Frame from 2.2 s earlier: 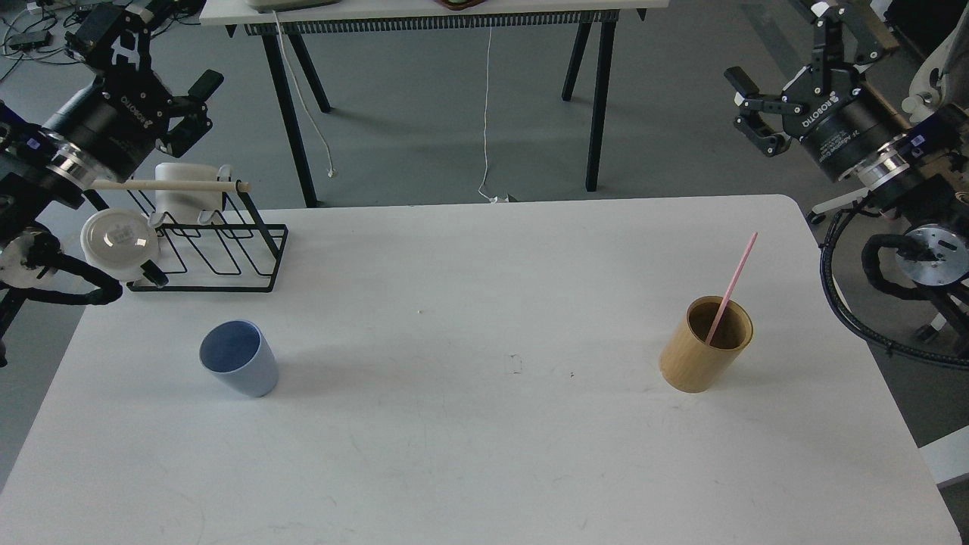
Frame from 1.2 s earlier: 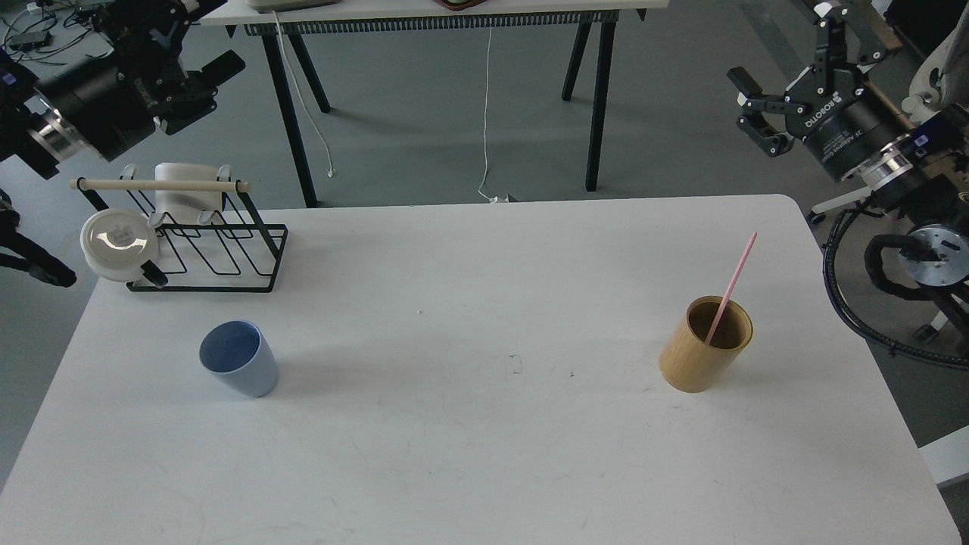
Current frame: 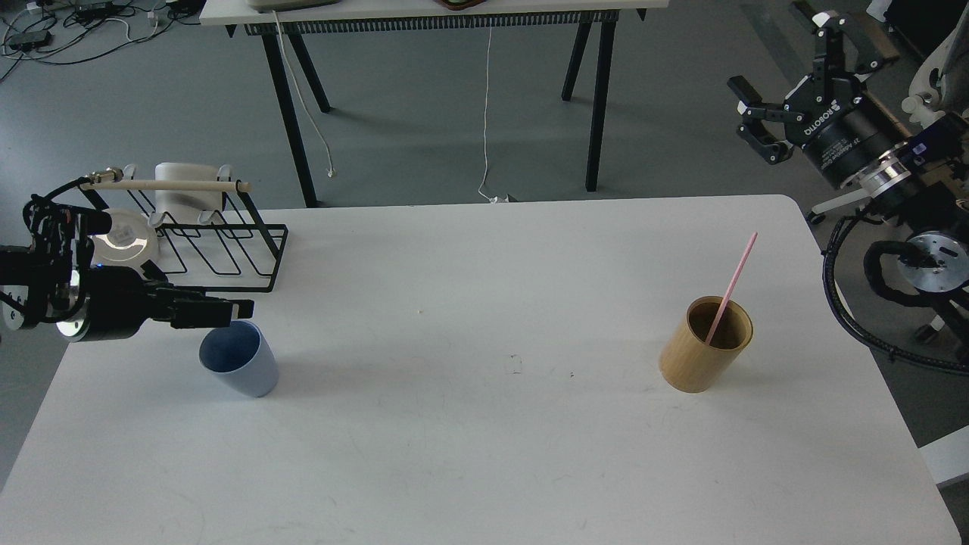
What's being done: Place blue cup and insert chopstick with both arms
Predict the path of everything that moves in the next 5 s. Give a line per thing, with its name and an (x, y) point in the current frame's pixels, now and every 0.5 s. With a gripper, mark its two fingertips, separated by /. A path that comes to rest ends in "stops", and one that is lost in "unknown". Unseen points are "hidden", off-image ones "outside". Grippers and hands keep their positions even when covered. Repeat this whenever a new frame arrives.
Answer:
blue cup: (239, 359) (239, 359) (239, 359) (239, 359) (239, 358) (239, 352) (268, 324) (351, 298) (430, 314) (439, 323) (439, 324)
robot's left gripper: (245, 307)/(199, 294) (229, 326)/(181, 312) (221, 334)/(173, 323) (221, 339)/(185, 330) (219, 336)/(192, 329) (204, 335)/(203, 335) (222, 316)/(222, 316) (351, 258)/(351, 258) (418, 290)/(418, 290) (431, 297)/(429, 295) (434, 299)/(424, 289)
robot's right gripper: (796, 1)/(736, 73) (795, 3)/(735, 74) (795, 11)/(736, 81) (797, 18)/(738, 87) (797, 19)/(738, 88) (797, 19)/(739, 88) (800, 22)/(741, 90) outside/(828, 59) outside/(899, 49) outside/(897, 55) outside/(895, 60)

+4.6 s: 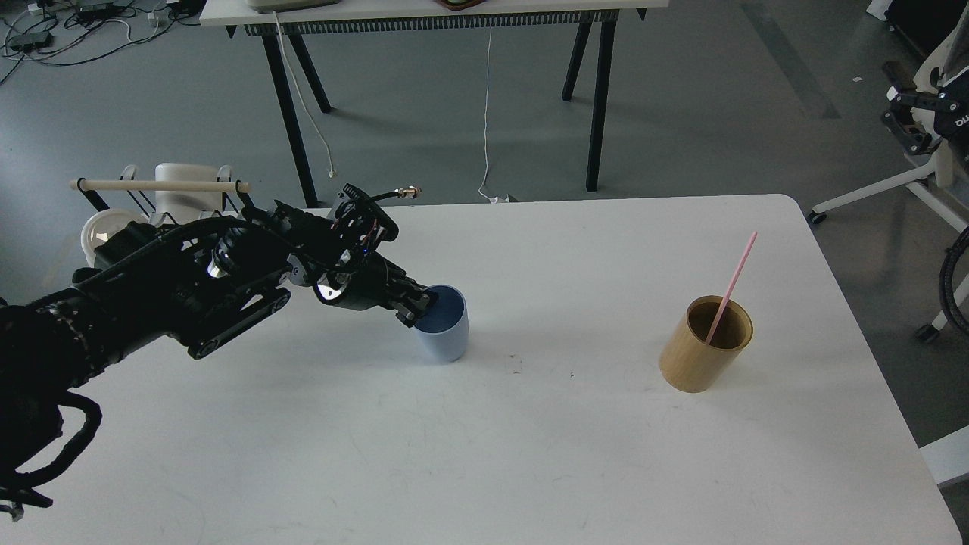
robot's left gripper: (432, 298)/(429, 295) (435, 301)/(422, 287) (472, 241)/(435, 233) (412, 13)/(415, 70) (406, 39)/(410, 95) (406, 61)/(409, 114) (410, 66)/(412, 118) (405, 85)/(406, 135) (402, 92)/(403, 142) (401, 99)/(402, 149) (402, 105)/(404, 154)
robot's right gripper: outside/(896, 56) outside/(895, 61) outside/(889, 64) outside/(957, 96) (877, 88)/(895, 127) (868, 175)/(922, 170) (776, 271)/(823, 261) (729, 278)/(770, 269) (700, 271)/(722, 266) (721, 265)/(725, 264) (721, 258)/(721, 258)

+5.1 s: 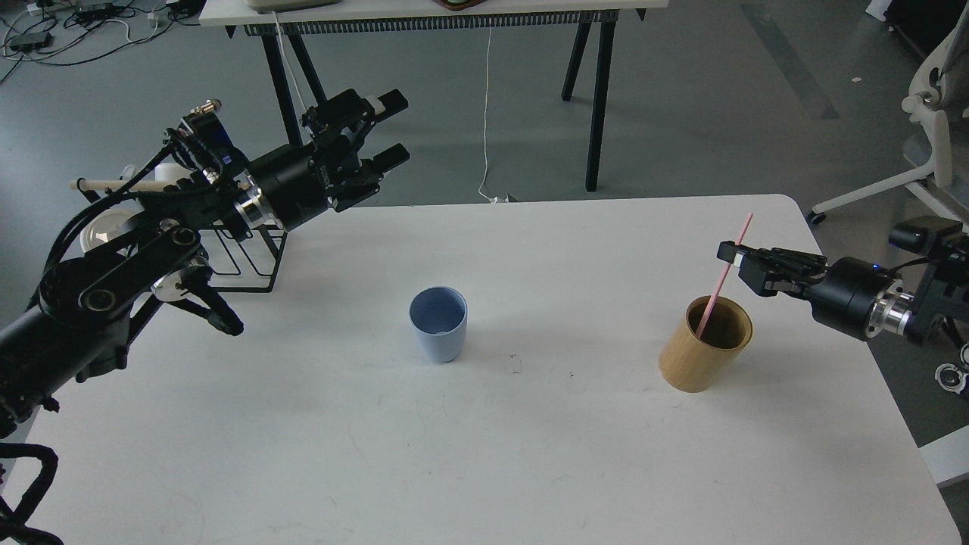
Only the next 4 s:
pink chopstick: (719, 289) (632, 241) (545, 192) (470, 205) (437, 231) (430, 267) (416, 292) stops
robot's left gripper: (403, 106)/(404, 155) (394, 108)/(396, 157) (298, 112)/(305, 161) (268, 127)/(274, 176) (261, 125)/(269, 174) (263, 126)/(271, 175) (263, 128)/(272, 177) (262, 103)/(276, 155) (256, 80)/(279, 135)
robot's right gripper: (723, 246)/(723, 246) (749, 131)/(749, 131) (559, 107)/(560, 107) (451, 176)/(451, 175) (422, 201)/(422, 201) (407, 228)/(419, 217) (394, 234)/(427, 206) (518, 66)/(549, 78) (714, 40)/(676, 105)

